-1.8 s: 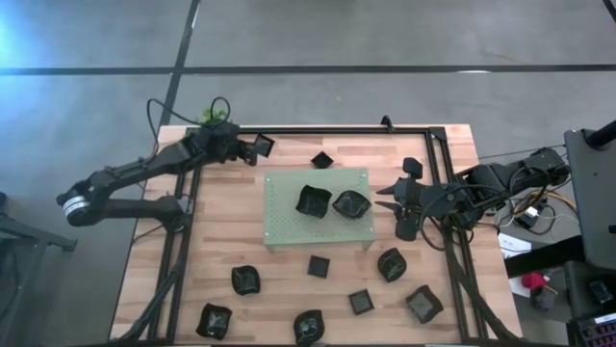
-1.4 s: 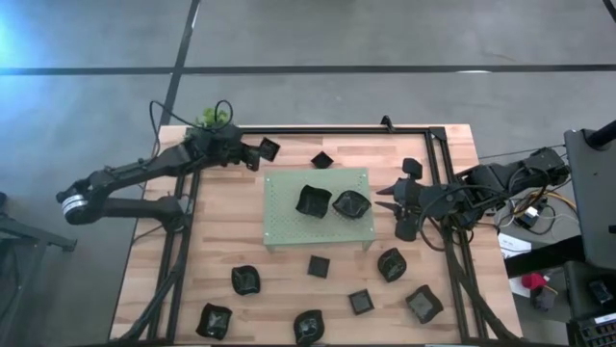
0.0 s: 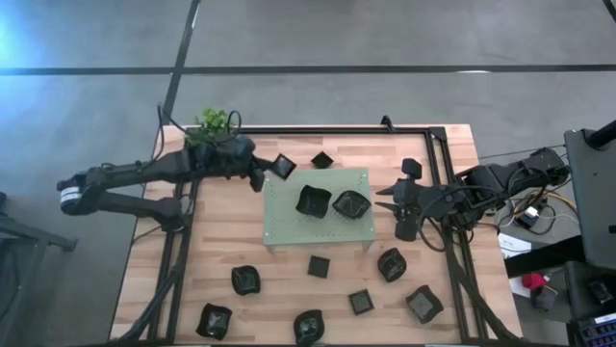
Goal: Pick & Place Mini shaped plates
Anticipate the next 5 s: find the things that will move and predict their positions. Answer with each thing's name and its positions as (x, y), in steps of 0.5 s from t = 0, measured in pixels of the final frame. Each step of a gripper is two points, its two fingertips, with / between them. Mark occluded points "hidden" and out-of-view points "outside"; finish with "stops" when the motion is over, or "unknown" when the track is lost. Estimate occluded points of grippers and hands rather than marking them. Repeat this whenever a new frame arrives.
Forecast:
small black square plate: (283, 167) (280, 182) (278, 197) (278, 204) stops
robot's left gripper: (272, 164)/(272, 164) (275, 181)/(275, 181) (269, 192)/(269, 192) (269, 199)/(269, 199) (269, 199)/(269, 199) (269, 198)/(269, 198) (269, 199)/(269, 199) (268, 196)/(270, 197) (272, 178)/(273, 181) (273, 174)/(274, 177) (272, 189)/(272, 194)

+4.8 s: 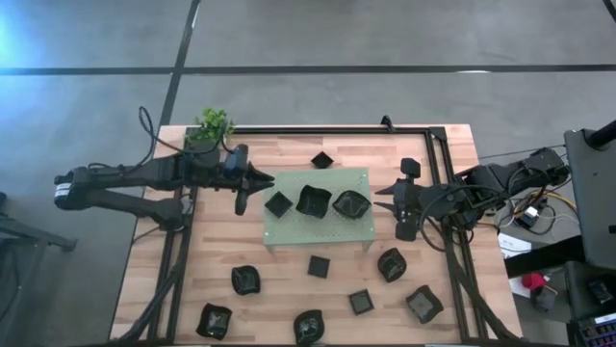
black wavy square plate: hidden hidden (412, 216) (412, 216) (412, 216) (412, 216) (412, 216) (412, 216) (411, 214) (408, 209) (399, 195)
robot's left gripper: (274, 180)/(274, 184) (270, 205)/(269, 209) (269, 216)/(268, 221) (277, 226)/(276, 230) (277, 250)/(275, 255) (272, 258)/(270, 263) stops
robot's right gripper: (374, 203)/(375, 195) (376, 211)/(376, 203) (397, 210)/(399, 205) (415, 208)/(420, 204) (405, 226)/(409, 222) (406, 228)/(410, 223) (406, 228)/(410, 224) (403, 230)/(407, 225) (405, 228)/(406, 226) (403, 222)/(403, 222) (398, 202)/(398, 202)

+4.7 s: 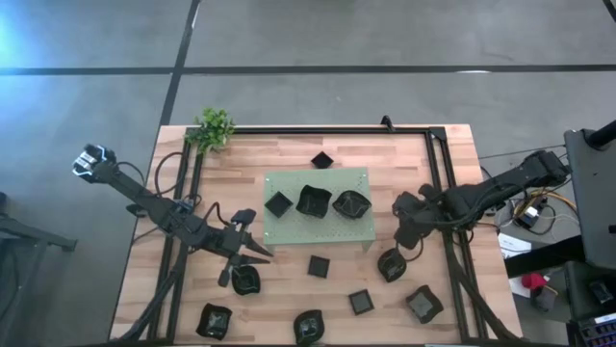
black wavy square plate: (407, 207) (396, 189) (367, 177) (330, 184) (316, 191) (317, 191) (316, 196) stops
robot's left gripper: (272, 257)/(270, 262) (272, 257)/(270, 262) (274, 244)/(274, 249) (275, 232)/(275, 237) (274, 232)/(275, 237) (274, 232)/(274, 237) (274, 232)/(274, 237) (273, 232)/(273, 237) (268, 242)/(268, 247) (259, 259)/(258, 263) (253, 263)/(252, 267)
robot's right gripper: (402, 216)/(402, 216) (392, 198)/(392, 198) (363, 188)/(363, 188) (328, 196)/(328, 196) (315, 204)/(315, 204) (316, 204)/(316, 204) (316, 211)/(316, 209) (316, 212)/(316, 207) (325, 224)/(325, 224) (340, 245)/(340, 245) (341, 245)/(341, 245)

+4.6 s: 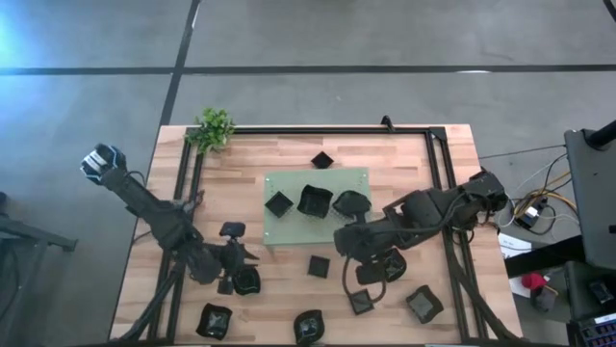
black leaf-shaped plate: (245, 280) (245, 280) (245, 280) (245, 280) (245, 280) (245, 281) (254, 284) (266, 274) (280, 242) (286, 229) (291, 220)
robot's left gripper: (258, 261)/(257, 265) (251, 262)/(251, 267) (246, 263)/(246, 267) (245, 262)/(245, 266) (243, 264)/(244, 268) (243, 267)/(243, 268) (251, 269)/(251, 269) (265, 271)/(265, 271) (274, 233)/(274, 233) (271, 216)/(271, 216) (278, 212)/(278, 212)
robot's right gripper: (340, 245)/(340, 245) (341, 246)/(341, 245) (339, 247)/(339, 247) (339, 247)/(339, 247) (339, 247)/(338, 246) (339, 247)/(338, 246) (337, 247)/(337, 247) (336, 247)/(336, 247) (328, 235)/(328, 235) (315, 230)/(315, 230) (304, 229)/(304, 222)

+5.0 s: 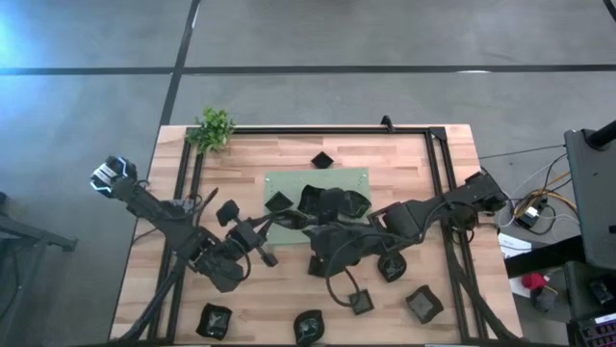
black leaf-shaped plate: (291, 220) (292, 217) (294, 215) (294, 213) (295, 211) (295, 211) (295, 211) (295, 211) (295, 214) (305, 210) (328, 197)
robot's right gripper: (304, 229)/(304, 222) (302, 218)/(303, 212) (302, 215)/(302, 209) (301, 207)/(302, 202) (301, 206)/(302, 203) (302, 203)/(302, 203) (302, 204)/(302, 204) (302, 204)/(302, 204) (301, 205)/(301, 204) (306, 202)/(306, 202) (344, 180)/(344, 180)

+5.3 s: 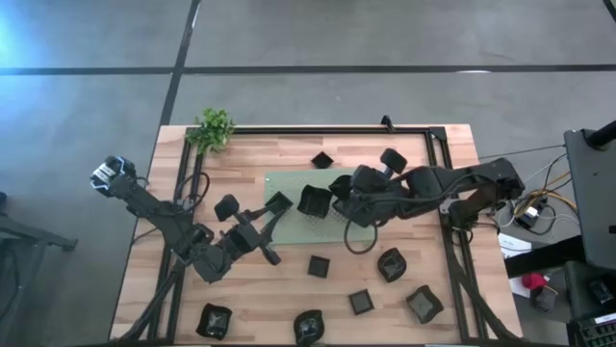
black leaf-shaped plate: (346, 188) (353, 199) (351, 202) (351, 205) (351, 207) stops
robot's left gripper: (278, 203)/(283, 209) (278, 203)/(283, 209) (278, 203)/(283, 209) (283, 209)/(288, 216) (289, 222)/(292, 230) (289, 222)/(292, 230) (289, 222)/(292, 230) (288, 222)/(291, 230) (293, 241)/(294, 249) stops
robot's right gripper: (358, 178)/(358, 178) (363, 189)/(363, 189) (362, 194)/(362, 194) (359, 196)/(359, 196) (359, 197)/(359, 196) (357, 199)/(361, 193) (368, 206)/(369, 204) (406, 263)/(407, 263) (420, 296)/(420, 296) (416, 304)/(416, 304) (415, 305)/(413, 298)

